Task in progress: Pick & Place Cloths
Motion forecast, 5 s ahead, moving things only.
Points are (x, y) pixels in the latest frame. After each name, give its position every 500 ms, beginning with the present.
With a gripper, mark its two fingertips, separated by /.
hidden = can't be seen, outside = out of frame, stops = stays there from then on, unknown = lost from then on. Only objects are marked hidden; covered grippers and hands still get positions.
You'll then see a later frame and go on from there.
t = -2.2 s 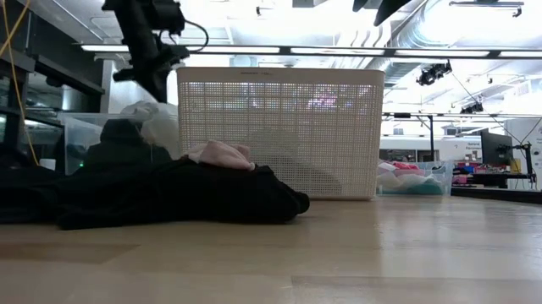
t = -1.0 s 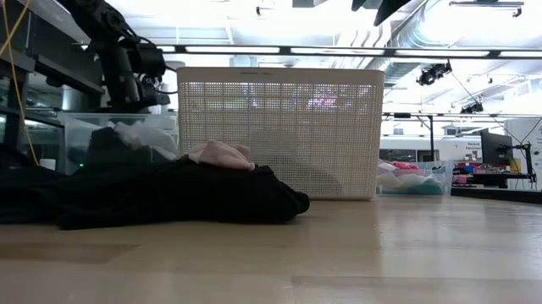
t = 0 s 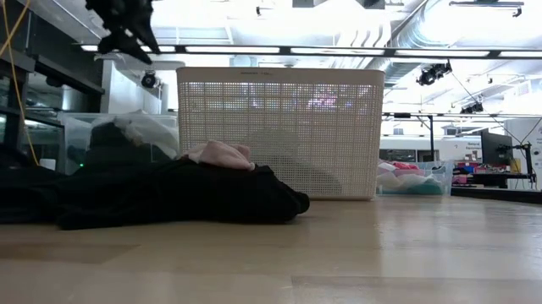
light pink cloth: (220, 156) (220, 156) (220, 156) (220, 156) (222, 144) (225, 122) (270, 94) (325, 63) (374, 56) (409, 83) (407, 107)
robot's left gripper: (152, 64)/(159, 55) (148, 36)/(151, 24) (145, 50)/(146, 39) (140, 47)/(139, 34) (133, 42)/(131, 29) (133, 42)/(131, 29) (133, 41)/(131, 28) (134, 40)/(132, 27) (141, 32)/(137, 17) (154, 13)/outside (169, 4)/outside
robot's right gripper: outside/(367, 7) (299, 1)/(319, 29) (243, 97)/(254, 97) (224, 143)/(234, 142) (229, 154)/(233, 154) (239, 101)/(240, 101) outside/(285, 0) outside (382, 28)/(382, 28) (417, 52)/(417, 52) (425, 90)/(425, 90)

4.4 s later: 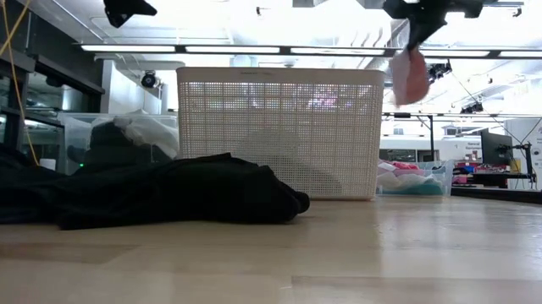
light pink cloth: (409, 78) (407, 102) (406, 126) (404, 146) (402, 164) (401, 177) stops
robot's left gripper: (154, 14)/outside (165, 5)/outside outside outside outside outside outside outside (164, 9)/outside (78, 30)/outside outside
robot's right gripper: (411, 48)/(411, 48) (429, 82)/(430, 82) (411, 106)/(412, 106) (407, 114)/(408, 114) (399, 156)/(399, 156) (401, 178)/(401, 178) (397, 178)/(400, 178) (388, 151)/(406, 154) (394, 116)/(413, 121) (388, 62)/(402, 73) (384, 49)/(394, 62)

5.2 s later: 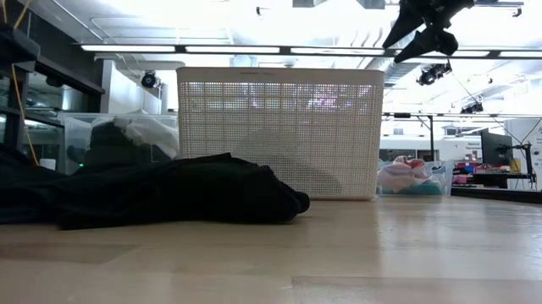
small dark navy cloth: hidden hidden hidden hidden hidden hidden hidden (292, 13) (286, 13) (284, 13) (319, 16)
robot's right gripper: (383, 47)/(393, 61) (382, 44)/(392, 58) (382, 44)/(392, 58) (382, 44)/(392, 58) (382, 42)/(391, 57) (370, 4)/(371, 25) outside outside outside outside outside

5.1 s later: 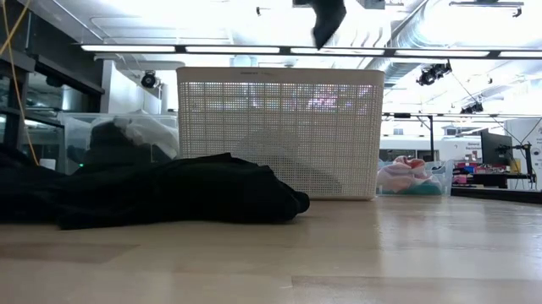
small dark navy cloth: (328, 17) (385, 51) (422, 88) (420, 127) (412, 149) (408, 162) (406, 167) (408, 165) stops
robot's right gripper: outside (384, 13)/(384, 13) (403, 77)/(403, 77) (402, 126)/(402, 126) (391, 152)/(391, 152) (384, 177)/(385, 177) (381, 181)/(382, 181) (373, 160)/(386, 163) (377, 138)/(393, 144) (396, 135)/(413, 139) (396, 141)/(413, 142)

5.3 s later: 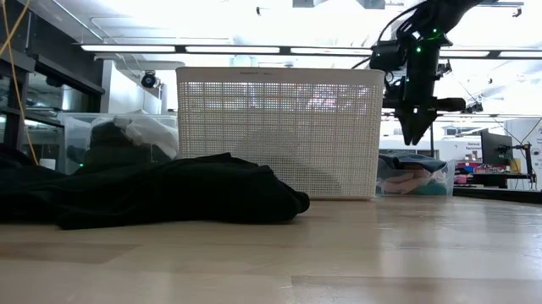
light pink cloth: (405, 181) (403, 183) (400, 185) (400, 184) (400, 184) (401, 183) (406, 184) (415, 185) stops
small dark navy cloth: (408, 163) (408, 166) (407, 169) (407, 168) (407, 167) (407, 165) (412, 168) (418, 171) stops
small clear plastic bin: (410, 178) (412, 178) (414, 178) (414, 178) (414, 178) (414, 178) (418, 178) (424, 178) stops
robot's left gripper: outside outside outside outside outside outside outside outside outside outside (197, 27)/(199, 18)
robot's right gripper: (408, 144)/(413, 144) (402, 165)/(402, 165) (407, 179)/(407, 179) (406, 176)/(406, 176) (394, 154)/(401, 155) (383, 153)/(394, 155) (381, 151)/(392, 153) (399, 171)/(410, 171) (394, 161)/(406, 161) (405, 145)/(418, 146) (397, 91)/(408, 95)

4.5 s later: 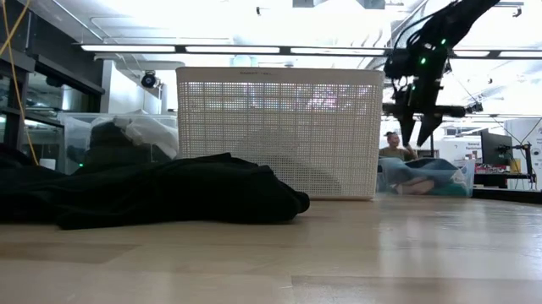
large black garment: (157, 193) (157, 193) (157, 193) (157, 193) (166, 193) (186, 192) (185, 133) (174, 76) hidden hidden hidden
robot's left gripper: outside (197, 27)/(199, 18) (163, 94)/(150, 83) (135, 147)/(103, 134) (150, 193)/(121, 193) (150, 226)/(134, 231) (123, 181)/(118, 181) outside outside outside outside
robot's right gripper: (405, 145)/(418, 146) (397, 91)/(408, 95) (393, 58)/(402, 66) (390, 49)/(398, 58) (391, 48)/(399, 56) (393, 50)/(401, 58) (393, 49)/(400, 57) (390, 45)/(397, 54) (381, 33)/(386, 44) (377, 28)/(383, 39) (377, 28)/(383, 39)

